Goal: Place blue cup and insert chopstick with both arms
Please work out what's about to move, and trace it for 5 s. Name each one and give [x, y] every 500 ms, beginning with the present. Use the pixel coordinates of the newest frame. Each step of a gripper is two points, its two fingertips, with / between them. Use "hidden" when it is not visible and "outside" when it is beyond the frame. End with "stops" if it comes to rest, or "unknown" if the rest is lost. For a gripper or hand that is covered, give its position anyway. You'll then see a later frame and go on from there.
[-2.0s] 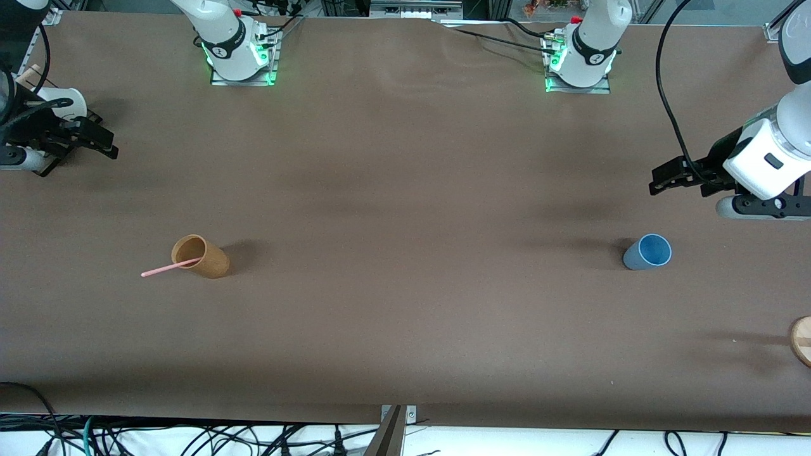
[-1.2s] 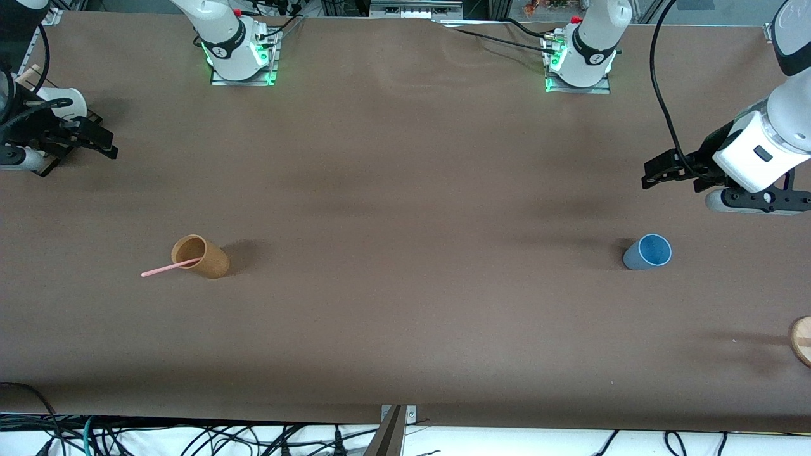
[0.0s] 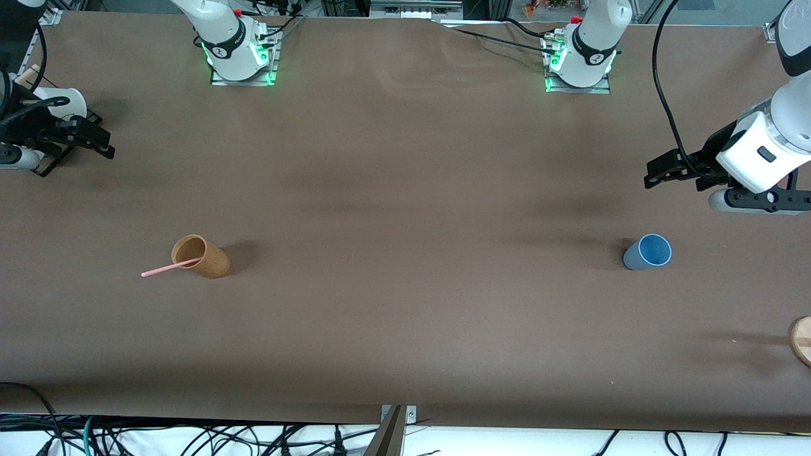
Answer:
blue cup: [648, 252] [648, 252] [648, 252] [648, 252] [648, 252] [648, 252] [648, 251] [650, 249] [635, 249] [577, 249] [485, 235]
robot's left gripper: [648, 183]/[695, 185] [651, 189]/[697, 190] [667, 215]/[713, 217] [677, 244]/[718, 248] [671, 249]/[708, 251] [661, 249]/[696, 253] [657, 248]/[691, 251] [661, 248]/[674, 250] [666, 248]/[668, 248] [595, 249]/[597, 249] [481, 226]/[483, 226]

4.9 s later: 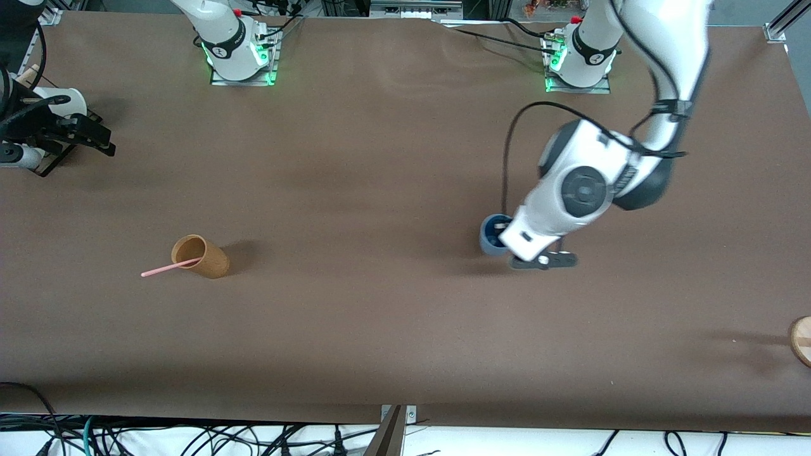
blue cup: [497, 234] [458, 236] [420, 238] [402, 239] stops
robot's left gripper: [511, 231]/[513, 231] [435, 223]/[437, 223] [415, 233]/[417, 232] [409, 236]/[421, 233] [392, 233]/[426, 224] [469, 228]/[510, 222] [607, 225]/[652, 224] [673, 195]/[724, 199] [678, 196]/[730, 202] [652, 165]/[703, 175] [647, 165]/[697, 174]
robot's right gripper: [62, 151]/[111, 151] [61, 151]/[110, 151] [64, 149]/[113, 149] [70, 148]/[117, 149] [75, 154]/[121, 154] [68, 202]/[114, 205] [106, 238]/[142, 247] [134, 246]/[166, 256] [160, 261]/[181, 267] [167, 264]/[176, 267] [162, 269]/[165, 270]

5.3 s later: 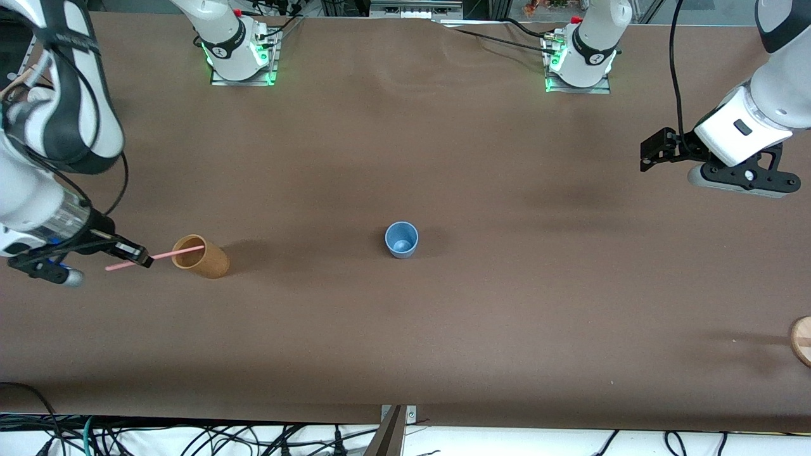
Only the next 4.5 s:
pink chopstick: [155, 257] [188, 240] [302, 219] [364, 220] [379, 229] [384, 237] [389, 245] stops
robot's right gripper: [145, 261]/[148, 262] [176, 245]/[179, 246] [302, 219]/[304, 221] [359, 218]/[362, 221] [367, 221]/[371, 226] [359, 209]/[381, 233] [302, 201]/[335, 228] [160, 210]/[204, 226] [112, 196]/[161, 196] [103, 176]/[150, 172]

